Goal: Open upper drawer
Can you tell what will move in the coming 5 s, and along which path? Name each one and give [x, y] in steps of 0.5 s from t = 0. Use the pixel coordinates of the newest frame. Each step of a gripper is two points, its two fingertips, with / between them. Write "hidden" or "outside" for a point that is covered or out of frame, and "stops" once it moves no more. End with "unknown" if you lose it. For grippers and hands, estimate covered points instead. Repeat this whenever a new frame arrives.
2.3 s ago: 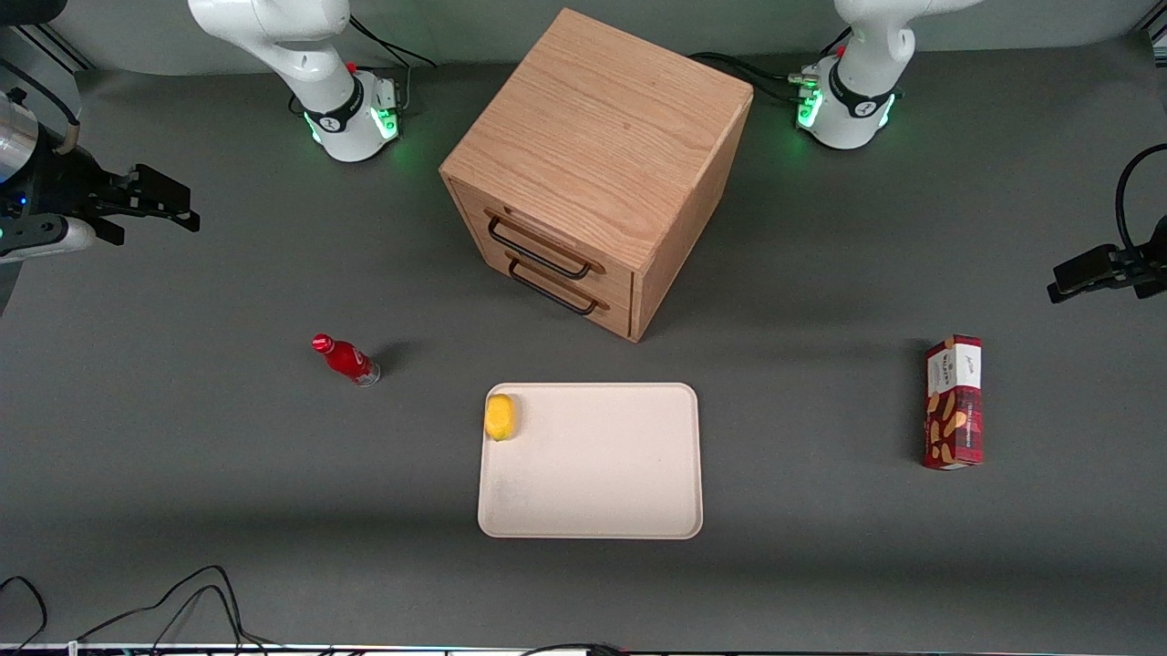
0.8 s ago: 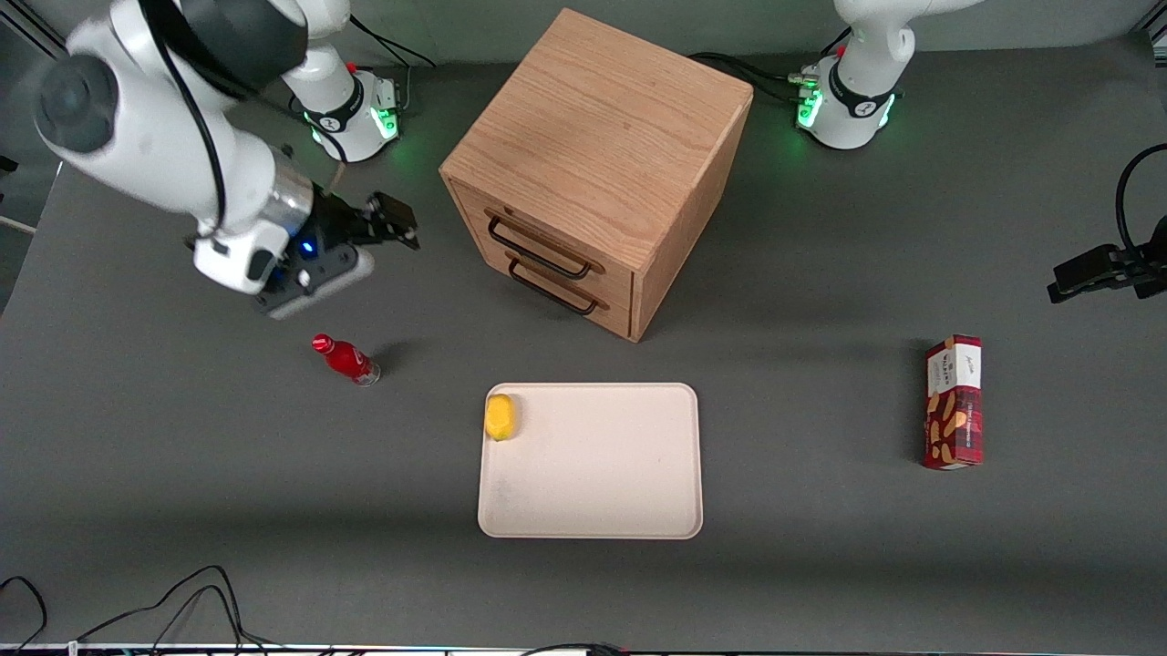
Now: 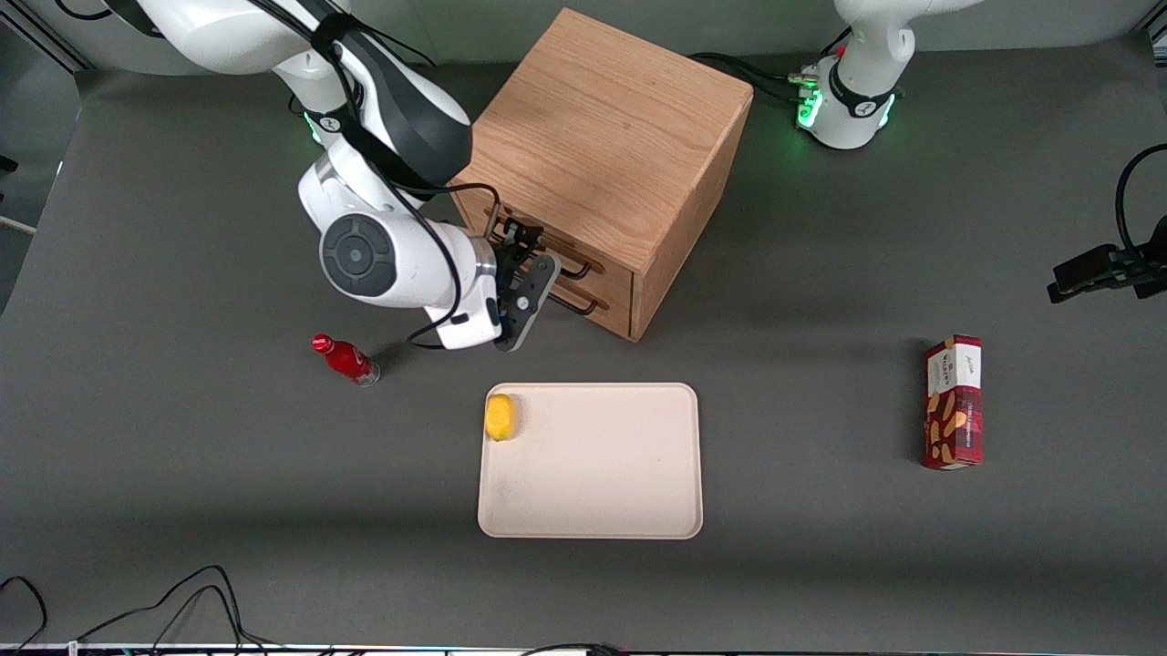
upper wooden drawer with black handle: [576, 184] [576, 184] [576, 184] [576, 184] [576, 185] [575, 185] [574, 187] [568, 197] [559, 213] [551, 226] [543, 238]
gripper: [511, 303]/[539, 250] [519, 289]/[542, 235] [515, 289]/[538, 236] [515, 291]/[537, 238] [517, 299]/[540, 247] [520, 307]/[543, 255] [521, 310]/[544, 260] [511, 325]/[536, 275] [501, 342]/[529, 293] [488, 357]/[516, 308] [475, 368]/[505, 319]

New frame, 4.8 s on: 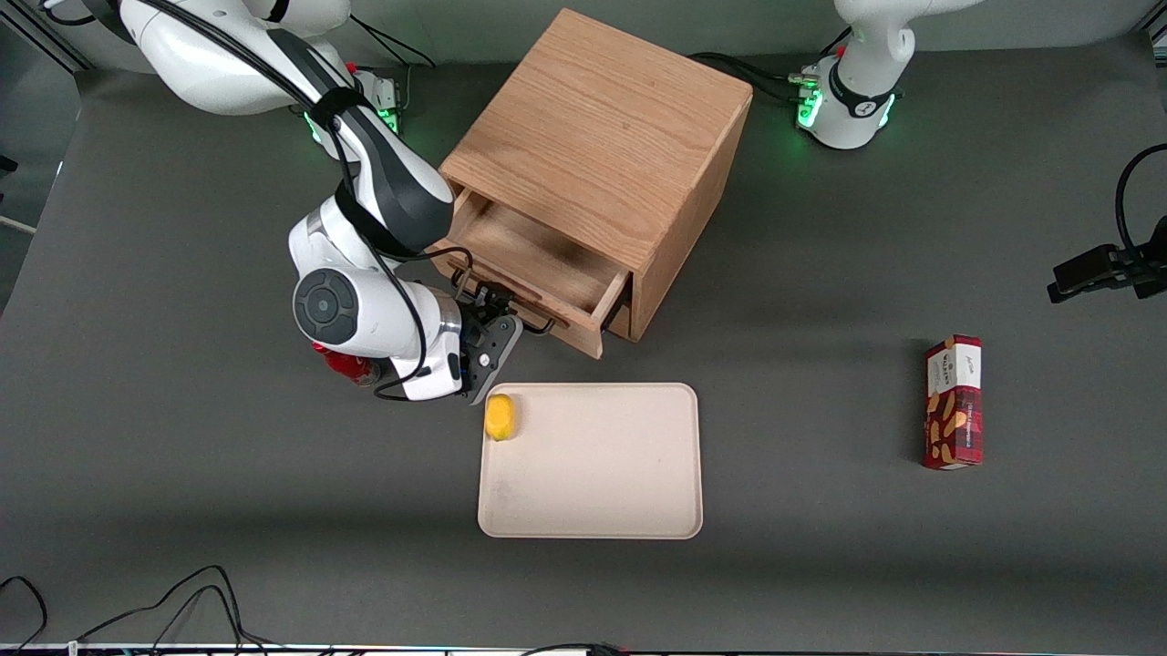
upper wooden drawer with black handle: [547, 231] [540, 245] [531, 258] [523, 270] [518, 279] [513, 287] [508, 293] [503, 301] stops
gripper: [483, 362]/[511, 313] [467, 375]/[498, 327] [453, 394]/[485, 346] [445, 406]/[477, 358] [438, 414]/[470, 367] [425, 420]/[457, 372] [412, 427]/[445, 378] [403, 434]/[438, 386] [395, 440]/[430, 391] [384, 434]/[419, 384] [288, 387]/[331, 331]

